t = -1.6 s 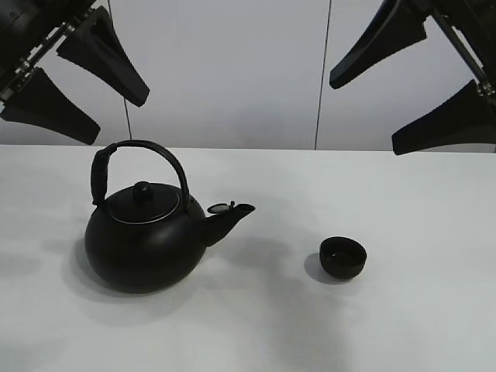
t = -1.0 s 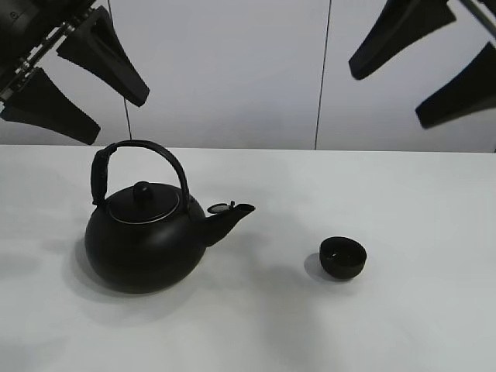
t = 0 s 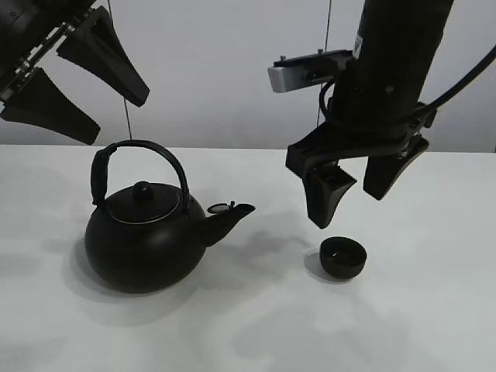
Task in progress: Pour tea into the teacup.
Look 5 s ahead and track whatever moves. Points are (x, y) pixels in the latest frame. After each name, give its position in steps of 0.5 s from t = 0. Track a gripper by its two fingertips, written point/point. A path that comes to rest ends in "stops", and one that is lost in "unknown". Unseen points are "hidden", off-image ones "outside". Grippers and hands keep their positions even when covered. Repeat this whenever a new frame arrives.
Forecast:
small black teacup: (343, 258) (343, 258) (343, 258) (343, 258) (342, 258) (341, 249) (347, 221) (341, 216) (307, 220) (269, 230) (269, 241)
right gripper: (322, 227)/(376, 198) (317, 237)/(376, 211) (312, 246)/(377, 224) (308, 265)/(374, 242) (310, 273)/(367, 254) (320, 264)/(361, 251) (324, 235)/(365, 223) (317, 228)/(361, 220) (281, 232)/(329, 225) (243, 244)/(290, 234) (247, 257)/(288, 244)

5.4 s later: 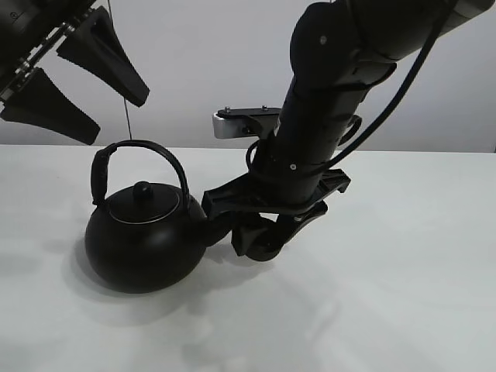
small black teacup: (260, 239) (264, 250) (268, 254) (270, 256) (274, 254) (274, 256) (274, 257) (274, 258) (274, 259) (274, 261) (273, 263)
right gripper: (239, 255)/(279, 244) (242, 266)/(284, 252) (245, 271)/(288, 256) (248, 272)/(290, 257) (252, 271)/(293, 257) (253, 273)/(294, 258) (253, 275)/(294, 259) (253, 275)/(294, 259) (253, 276)/(294, 260) (253, 278)/(294, 262) (251, 281)/(295, 265)

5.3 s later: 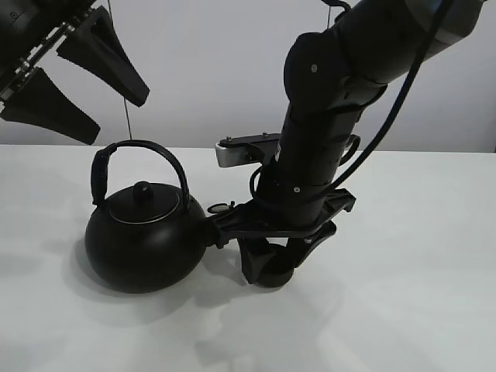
left gripper: (144, 99)/(95, 137) (144, 99)/(95, 137) (144, 99)/(95, 137) (144, 99)/(95, 137) (144, 99)/(95, 137) (144, 99)/(95, 137) (144, 99)/(95, 137) (144, 99)/(95, 137) (144, 98)/(96, 135) (140, 69)/(89, 105) outside
right gripper: (250, 283)/(295, 267) (264, 245)/(311, 231) outside outside outside outside outside outside outside outside outside

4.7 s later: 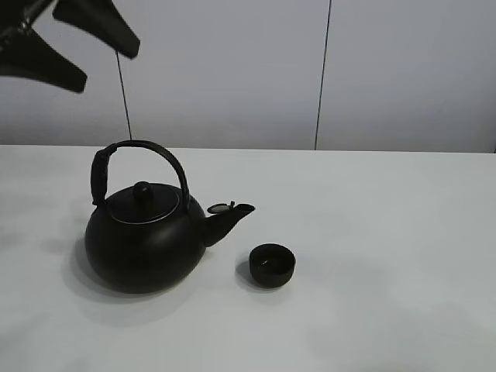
black teapot: (151, 229) (151, 229) (151, 229) (151, 229) (151, 229) (151, 229) (151, 229) (151, 229) (151, 229) (147, 231) (142, 232)
left gripper: (136, 50)/(84, 84) outside outside outside outside (10, 158)/(73, 179) (59, 159)/(114, 180) (101, 166)/(125, 175) (112, 169)/(124, 174) (109, 170)/(120, 175) (105, 170)/(115, 176)

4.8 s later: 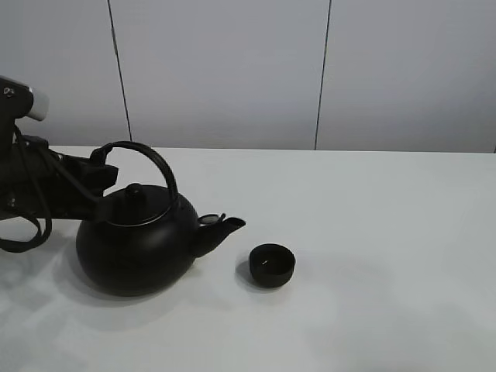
black teapot: (143, 232) (139, 232) (152, 211) (168, 187) (165, 192) (162, 198) (168, 205) (165, 206) (161, 206) stops
left gripper: (107, 170)/(117, 176) (103, 170)/(113, 175) (114, 147)/(125, 153) (129, 120)/(139, 126) (128, 125)/(138, 132) (128, 130)/(138, 137) (139, 137)/(149, 144) (139, 140)/(149, 146) stops

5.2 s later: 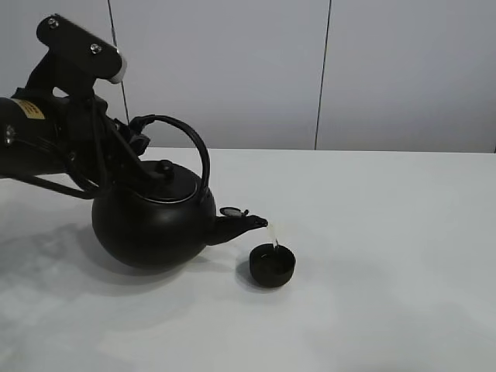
black teapot: (160, 207) (124, 196) (107, 206) (105, 233) (103, 247) stops
left gripper: (137, 141)/(146, 147) (84, 136)/(94, 141) (62, 146)/(72, 152) (65, 170)/(75, 176) (50, 180)/(67, 188) (17, 183)/(31, 196) outside (19, 88)/(47, 105) outside outside outside

